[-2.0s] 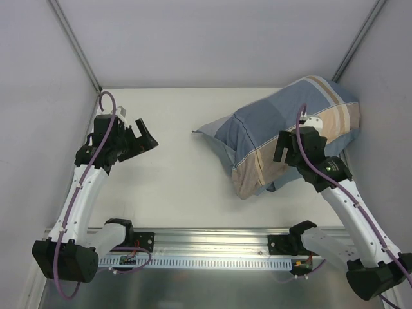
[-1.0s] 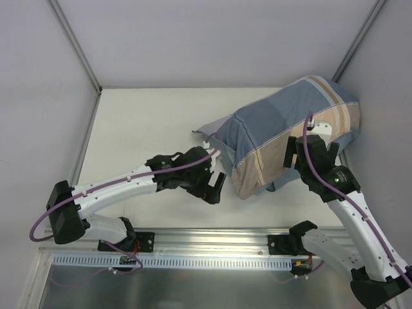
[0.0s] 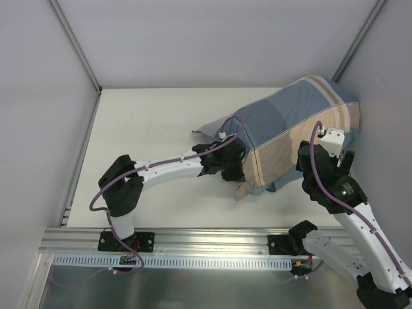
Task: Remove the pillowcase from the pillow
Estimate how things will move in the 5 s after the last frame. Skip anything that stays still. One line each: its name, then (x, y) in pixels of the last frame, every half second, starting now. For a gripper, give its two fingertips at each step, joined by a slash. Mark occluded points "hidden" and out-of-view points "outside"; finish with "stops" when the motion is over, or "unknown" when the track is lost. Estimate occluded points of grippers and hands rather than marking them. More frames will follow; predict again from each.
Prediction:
blue and tan pillowcase: (282, 135) (243, 145) (218, 159) (218, 160) (219, 158) (225, 151) (222, 156) (226, 141) (220, 107) (222, 114) (227, 118)
white pillow: hidden hidden hidden hidden hidden hidden hidden (227, 151) hidden (224, 115) (229, 118)
robot's left gripper: (243, 179)/(244, 179) (173, 145)/(173, 144) (145, 153)/(145, 152) (146, 156)/(147, 155) (148, 156)/(148, 156) (137, 115)/(138, 115) (102, 128)/(103, 128) (140, 109)/(158, 96) (142, 114)/(161, 102) (155, 114)/(174, 103) (175, 124)/(176, 123)
robot's right gripper: (311, 158)/(340, 165) (302, 159)/(330, 165) (298, 165)/(315, 183) (282, 186)/(291, 207) (284, 187)/(284, 187) (325, 123)/(325, 123) (327, 135)/(327, 135) (299, 97)/(314, 113) (262, 102)/(285, 109) (202, 108)/(224, 107) (224, 123)/(224, 123)

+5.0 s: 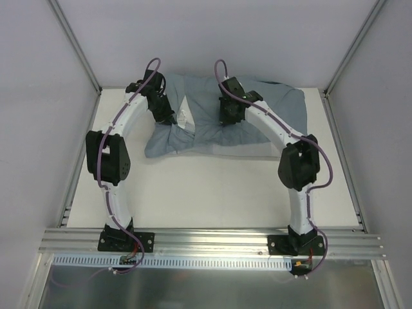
blue and tan pillowcase: (227, 117) (235, 147) (237, 150) (237, 150) (241, 149) (240, 151) (240, 151) (240, 151) (240, 150) (267, 141) (282, 148)
white pillow: (229, 118) (237, 147) (238, 151) (239, 150) (243, 149) (243, 151) (243, 151) (243, 151) (243, 150) (271, 141) (286, 148)
robot's left gripper: (175, 124)/(176, 124) (171, 161)/(180, 158) (164, 162)/(186, 154) (171, 161)/(190, 153) (180, 166)/(180, 166) (178, 171)/(178, 171) (176, 170)/(177, 170) (174, 169)/(175, 169) (172, 169)/(172, 169) (178, 159)/(179, 159) (173, 173)/(174, 172)
robot's right gripper: (224, 123)/(224, 123) (236, 159)/(245, 159) (207, 155)/(231, 150) (213, 158)/(216, 158) (235, 158)/(235, 159) (192, 153)/(206, 149) (185, 161)/(207, 155) (189, 154)/(211, 152) (202, 151)/(202, 151) (247, 120)/(247, 120) (261, 125)/(261, 125)

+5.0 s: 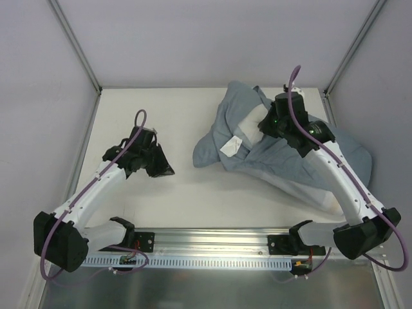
blue and tan pillowcase: (283, 148) (271, 157) (269, 157) (270, 154) (257, 146) (252, 140) (265, 142) (268, 156) (270, 160) (268, 161) (266, 156)
white pillow: (287, 148) (274, 157) (274, 157) (273, 154) (261, 145) (257, 138) (270, 140) (272, 155) (272, 159) (270, 160) (270, 155)
robot's left gripper: (173, 173)/(174, 172) (193, 149)/(215, 143) (208, 158)/(208, 158) (199, 170)/(199, 169) (201, 177)/(202, 177) (205, 187)/(205, 187) (214, 186)/(214, 186) (203, 198)/(203, 198) (199, 198)/(200, 198) (198, 201)/(199, 200) (207, 188)/(207, 188)
robot's right gripper: (261, 125)/(261, 125) (236, 141)/(236, 141) (234, 142)/(234, 142) (240, 135)/(240, 135) (233, 129)/(233, 129) (233, 125)/(233, 125) (256, 127)/(257, 127) (239, 123)/(259, 126) (213, 170)/(235, 164) (204, 180)/(226, 173) (228, 148)/(229, 148)

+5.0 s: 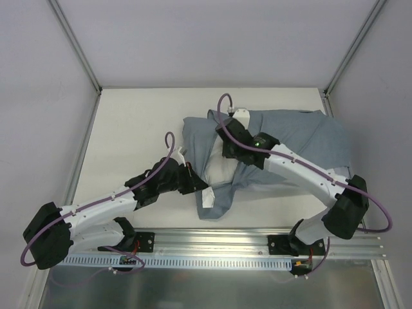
blue and tan pillowcase: (266, 156) (267, 153) (274, 158) (280, 164) (283, 169) (285, 175) (287, 177) (292, 189) (286, 190) (269, 182) (266, 178)
white pillow: (270, 155) (273, 151) (280, 156) (285, 162) (287, 168) (288, 175) (291, 178) (294, 190) (284, 189) (265, 177) (262, 173)
robot's left gripper: (207, 188)/(207, 188) (212, 188)/(212, 188) (196, 189)/(211, 186) (202, 160)/(223, 160) (221, 156)/(223, 156) (206, 144)/(206, 144) (207, 136)/(207, 136) (198, 112)/(199, 112) (188, 121)/(195, 114) (188, 162)/(204, 155) (199, 174)/(207, 171)
robot's right gripper: (228, 148)/(229, 148) (240, 134)/(241, 134) (247, 148)/(248, 148) (246, 160)/(247, 160) (246, 164)/(247, 164) (251, 181)/(252, 181) (252, 195)/(252, 195) (259, 209)/(260, 209) (259, 209)/(260, 209) (217, 166)/(218, 166) (202, 161)/(219, 159)

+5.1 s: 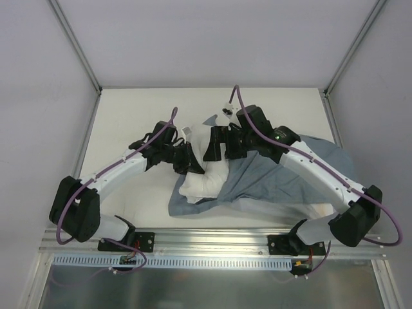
blue and tan pillowcase: (266, 178) (269, 176) (271, 175) (274, 177) (275, 179) (265, 175) (247, 166) (250, 164) (247, 163) (249, 154) (246, 153)
white pillow: (262, 173) (264, 172) (263, 173) (261, 175) (260, 178) (247, 174) (223, 165) (222, 166) (212, 162) (202, 153) (193, 153)
robot's left gripper: (203, 173)/(204, 173) (202, 171)/(203, 171) (196, 178)/(197, 177) (183, 171)/(198, 165) (183, 153)/(200, 142) (182, 145)/(183, 144) (163, 137)/(164, 137) (164, 138)/(164, 138) (138, 126)/(139, 125) (129, 124)/(130, 124) (118, 120)/(118, 119)
robot's right gripper: (204, 159)/(222, 157) (228, 140)/(251, 137) (257, 142)/(257, 142) (257, 150)/(257, 150) (249, 153)/(249, 153) (253, 151)/(255, 151) (260, 133)/(283, 137) (282, 129)/(283, 129) (317, 131)/(317, 131) (328, 135)/(328, 135) (326, 130)/(329, 134)

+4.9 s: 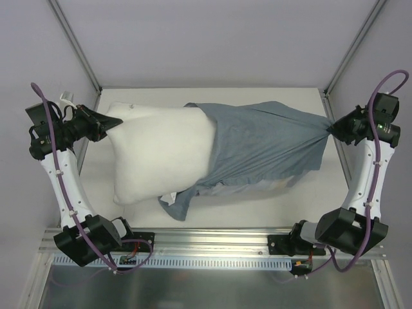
blue and tan pillowcase: (252, 150) (229, 160) (225, 160) (228, 157) (230, 155) (235, 150) (238, 152) (237, 158) (235, 158) (237, 164) (254, 162)
white pillow: (195, 150) (187, 161) (185, 165) (191, 164) (195, 167) (187, 158) (178, 153) (180, 166) (180, 165) (183, 167) (191, 167)
robot's left gripper: (119, 120)/(119, 119) (116, 135)/(132, 120) (90, 157)/(116, 145) (124, 169)/(149, 162) (155, 183)/(168, 182) (134, 146)/(135, 146) (127, 141)/(130, 138) (110, 145)/(127, 130) (142, 141)/(157, 132) (152, 134)/(152, 134) (150, 141)/(151, 140)
robot's right gripper: (331, 130)/(331, 130) (282, 131)/(304, 141) (232, 180)/(255, 174) (251, 170)/(251, 170) (252, 167)/(252, 167) (291, 152)/(291, 152) (294, 157)/(301, 161) (270, 131)/(294, 137) (219, 108)/(239, 109) (238, 120)/(238, 120) (289, 107)/(289, 107)

